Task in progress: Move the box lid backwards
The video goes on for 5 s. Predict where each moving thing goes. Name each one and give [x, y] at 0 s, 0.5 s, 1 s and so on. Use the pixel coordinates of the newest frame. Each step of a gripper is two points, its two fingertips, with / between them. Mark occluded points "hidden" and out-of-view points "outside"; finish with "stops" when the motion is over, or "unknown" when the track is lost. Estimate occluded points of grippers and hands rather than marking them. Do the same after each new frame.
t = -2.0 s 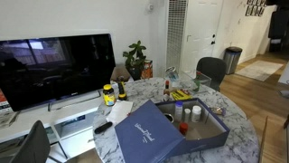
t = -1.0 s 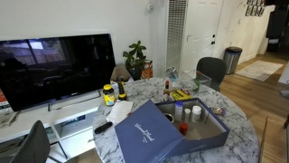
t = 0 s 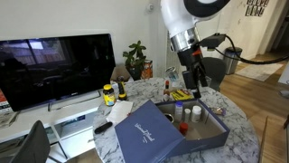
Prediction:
blue box lid: [146, 134] [146, 134] [146, 134] [146, 134] [146, 134] [146, 134] [144, 134] [150, 134] [159, 112] [168, 89] [173, 78]
gripper: [205, 87]/[199, 97] [194, 92]/[184, 99] [185, 99]/[173, 99] [178, 99]/[167, 98] [169, 109]/[160, 109] [163, 116]/[156, 116] [158, 116]/[156, 116] [158, 112]/[157, 112] [160, 90]/[159, 89] [178, 66]/[178, 66] [181, 64]/[181, 63]

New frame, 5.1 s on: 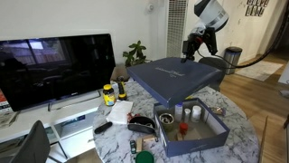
blue box lid: [173, 77] [186, 65] [156, 52] [144, 48] [147, 48] [144, 54] [141, 61] [143, 67] [144, 74] [141, 71] [142, 74]
gripper: [183, 63]/[183, 62] [198, 59]/[198, 59] [172, 50]/[172, 49] [165, 48]/[165, 47] [168, 47]/[168, 47] [158, 58]/[158, 58] [155, 60]/[154, 59] [155, 62]/[155, 62] [158, 71]/[158, 71] [155, 67]/[155, 67] [152, 68]/[152, 67]

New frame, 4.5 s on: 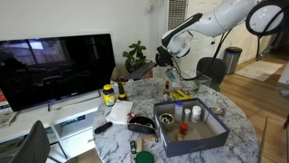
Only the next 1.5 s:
blue box lid: [141, 71] [142, 74] [143, 78] [145, 86]
gripper: [155, 67]/[155, 66] [152, 68]/[152, 67] [153, 69]/[151, 67] [158, 63]/[152, 56]

